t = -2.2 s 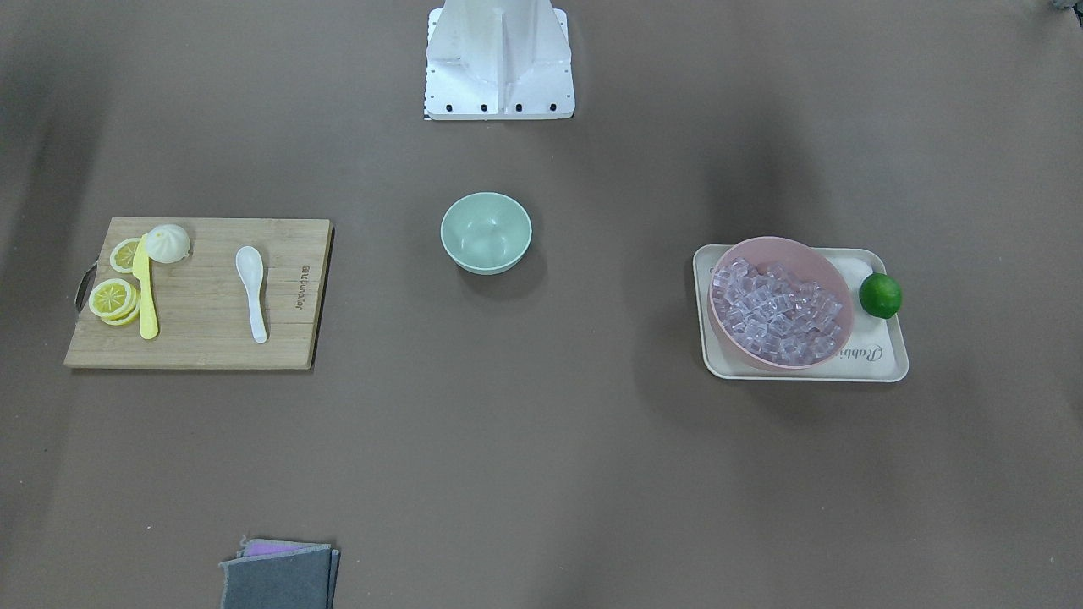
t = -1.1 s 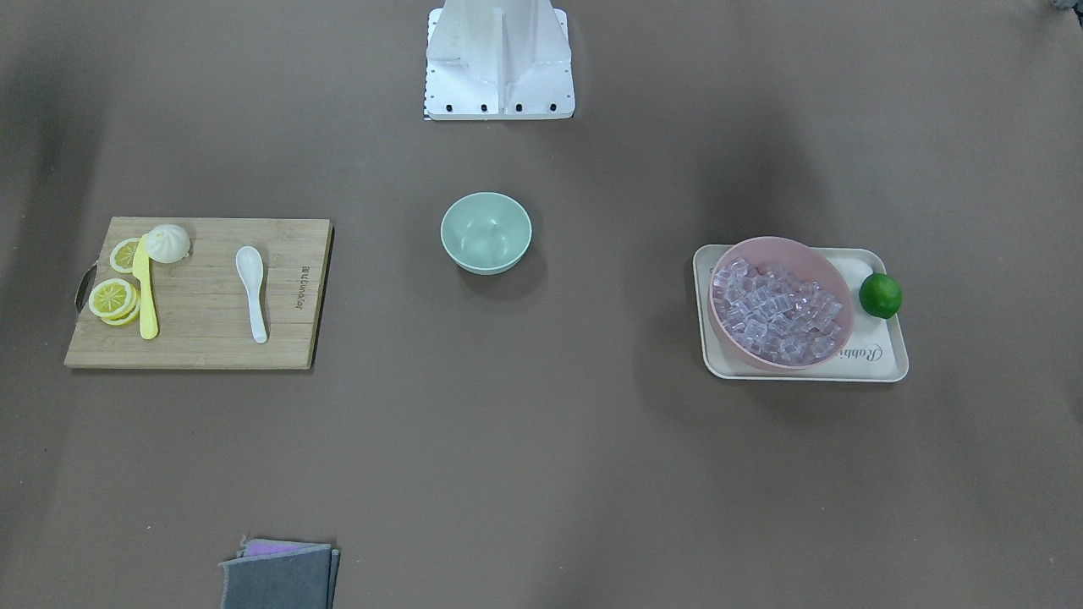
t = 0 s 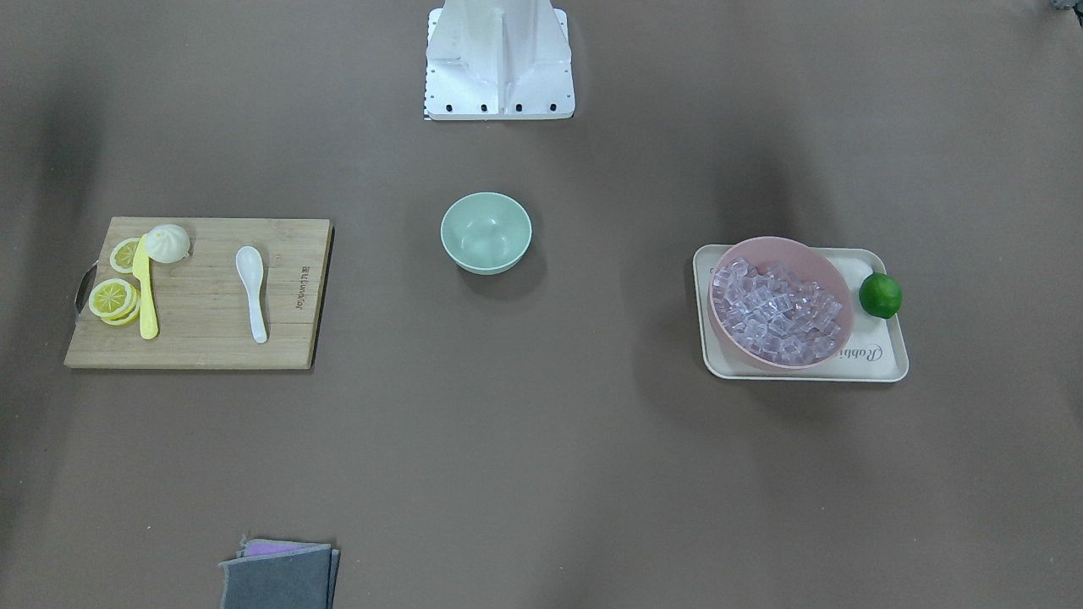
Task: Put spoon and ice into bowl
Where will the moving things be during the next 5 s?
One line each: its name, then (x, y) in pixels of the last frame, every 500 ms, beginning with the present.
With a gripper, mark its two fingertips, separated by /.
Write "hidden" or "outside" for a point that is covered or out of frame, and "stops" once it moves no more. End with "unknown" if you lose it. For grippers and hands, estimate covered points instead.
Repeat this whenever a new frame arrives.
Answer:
robot's left gripper: outside outside/(1033, 250) (951, 295)/(887, 260) (833, 304)/(773, 272) (799, 303)/(749, 275) (797, 308)/(752, 283) (797, 310)/(755, 287) (794, 311)/(752, 287) (790, 314)/(749, 291) (788, 311)/(749, 289) (777, 305)/(751, 290)
robot's right gripper: outside outside outside (17, 254)/outside stops

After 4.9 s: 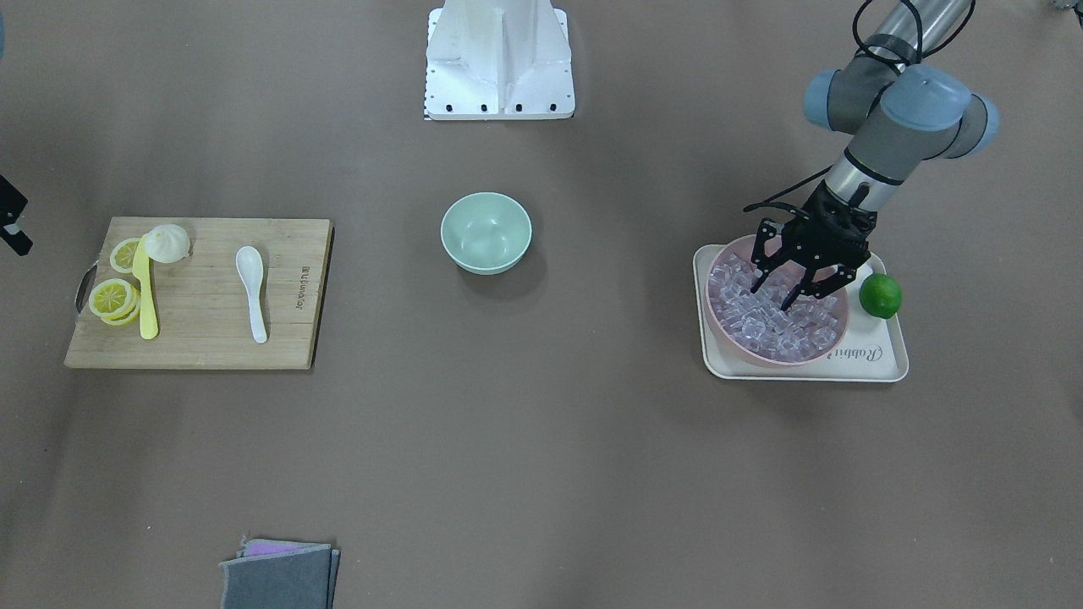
clear ice cube: (768, 298) (760, 289) (752, 280) (706, 267) (621, 249) (565, 248) (516, 251) (482, 253) stops
robot's left gripper: (781, 308)/(752, 291) (767, 296)/(751, 287) (760, 289)/(746, 280) (735, 271)/(719, 261) (639, 250)/(624, 240) (527, 234)/(513, 225) (503, 236)/(488, 228) (534, 228)/(481, 194) (724, 274)/(662, 242) (1048, 284)/(970, 257) outside
robot's right gripper: (22, 251)/outside (23, 251)/outside (23, 251)/outside (25, 251)/outside (32, 252)/outside (36, 254)/outside (44, 259)/outside (57, 262)/outside (128, 278)/(50, 294) (204, 287)/(131, 300) (264, 300)/(201, 310)

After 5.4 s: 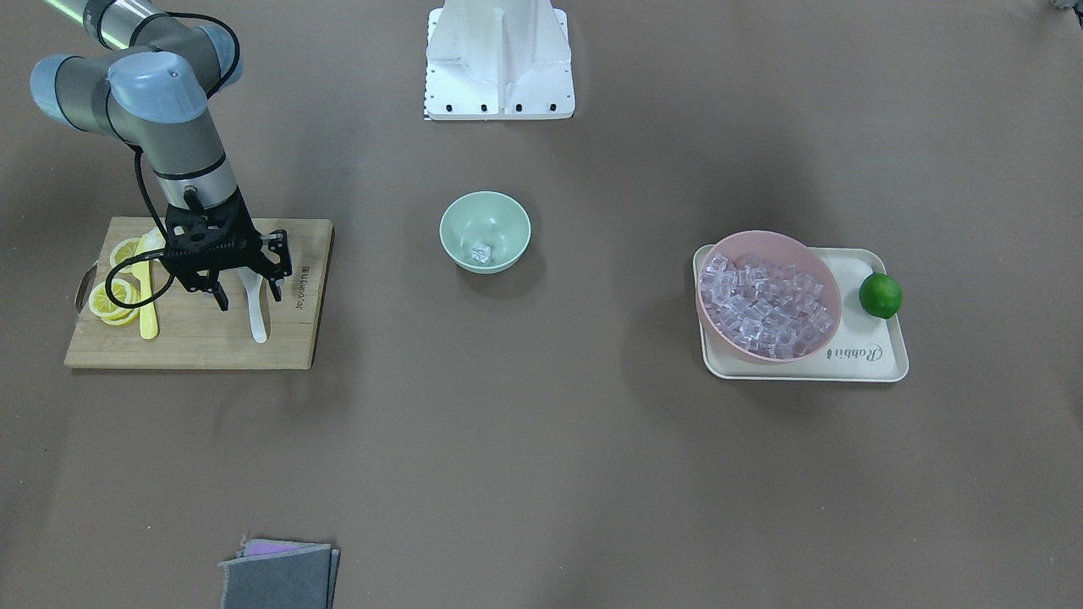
white spoon: (252, 291) (254, 292) (255, 293) (304, 279) (368, 260) (425, 245) (465, 238) (474, 243) stops
robot's right gripper: (277, 300)/(226, 309) (272, 306)/(229, 313) (269, 310)/(250, 314) (281, 305)/(269, 307) (349, 289)/(338, 289) (437, 253)/(427, 251) (468, 245)/(458, 242) (472, 260)/(455, 254) (479, 264)/(421, 250) (414, 279)/(346, 268) (258, 299)/(175, 301)

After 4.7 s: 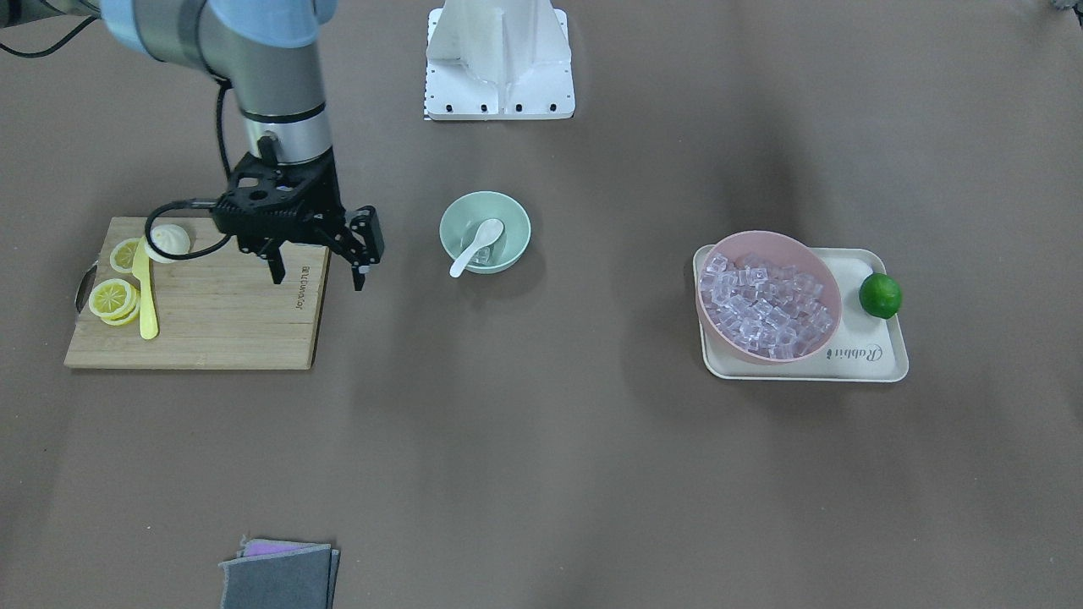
robot's right gripper: (361, 286)/(287, 280) (130, 295)/(38, 309) outside outside outside outside outside outside outside stops

